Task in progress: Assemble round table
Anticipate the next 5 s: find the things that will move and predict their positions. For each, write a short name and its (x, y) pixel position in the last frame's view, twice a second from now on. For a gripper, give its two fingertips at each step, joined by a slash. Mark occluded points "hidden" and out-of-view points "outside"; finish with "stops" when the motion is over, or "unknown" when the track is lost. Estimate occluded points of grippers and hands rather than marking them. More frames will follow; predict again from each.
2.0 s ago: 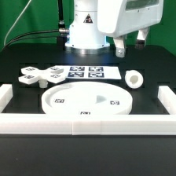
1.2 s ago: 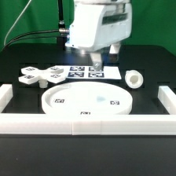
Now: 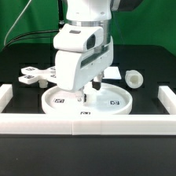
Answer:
white round tabletop: (87, 100) (94, 101) (102, 101) (112, 102) (120, 103) stops
gripper: (82, 102)/(95, 90) (84, 99)/(92, 92) (85, 100)/(93, 93) (112, 102)/(117, 95) (118, 103)/(122, 96) (116, 105)/(123, 94) (113, 82)/(126, 74) (112, 75)/(130, 70) (112, 74)/(138, 71) (123, 75)/(151, 74) (124, 75)/(151, 75)

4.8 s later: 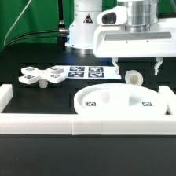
white cylindrical table leg: (134, 79) (134, 79) (134, 79) (134, 79) (134, 79) (134, 79) (135, 78) (137, 64) (137, 57) (137, 58) (135, 61)
gripper: (124, 75)/(152, 74) (121, 74)/(149, 74) (119, 74)/(145, 75) (121, 75)/(147, 75) (121, 80)/(147, 81) (121, 83)/(146, 84) (126, 83)/(142, 84) (128, 62)/(145, 61) (130, 64)/(148, 63) (129, 61)/(148, 59) (130, 64)/(149, 62)

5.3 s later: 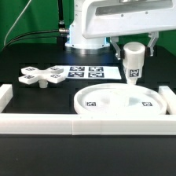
white cylindrical table leg: (134, 63) (130, 68) (123, 69) (121, 71) (120, 71) (123, 71) (122, 72) (120, 73) (120, 74) (121, 76) (121, 76)
gripper: (125, 58)/(145, 56) (121, 59)/(141, 58) (113, 59)/(134, 58) (112, 61)/(132, 60) (112, 61)/(132, 60) (114, 61)/(134, 60) (114, 62)/(133, 61) (112, 62)/(131, 62) (112, 66)/(132, 65) (112, 67)/(131, 67) (106, 63)/(136, 62)

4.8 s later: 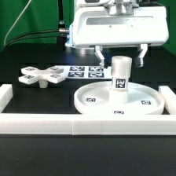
gripper: (110, 67)/(133, 66) (107, 51)/(138, 50) (107, 53)/(138, 52) (107, 60)/(137, 57) (110, 62)/(139, 58) (107, 65)/(137, 61) (106, 66)/(127, 64) (107, 66)/(127, 64) (109, 65)/(127, 66) (112, 65)/(126, 67) (116, 65)/(123, 68)

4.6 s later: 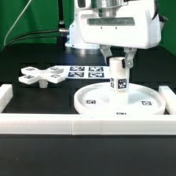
gripper: (112, 65)/(126, 67) (117, 65)/(122, 69) (123, 64)/(122, 69) (119, 64)/(128, 69) (113, 66)/(133, 67) (110, 66)/(140, 65) (109, 67)/(140, 63) (111, 68)/(137, 62) (114, 74)/(130, 66) (122, 75)/(126, 67) (124, 77)/(120, 67)

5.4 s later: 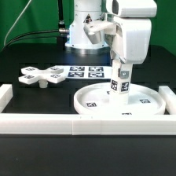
gripper: (123, 77)/(115, 67) (121, 75)/(116, 69) (119, 75)/(118, 69) (115, 75)/(122, 70) (112, 74)/(128, 71) (111, 73)/(131, 72) (112, 73)/(131, 73) (114, 73)/(129, 75) (120, 72)/(126, 76) (124, 70)/(123, 76) (123, 69)/(127, 77)

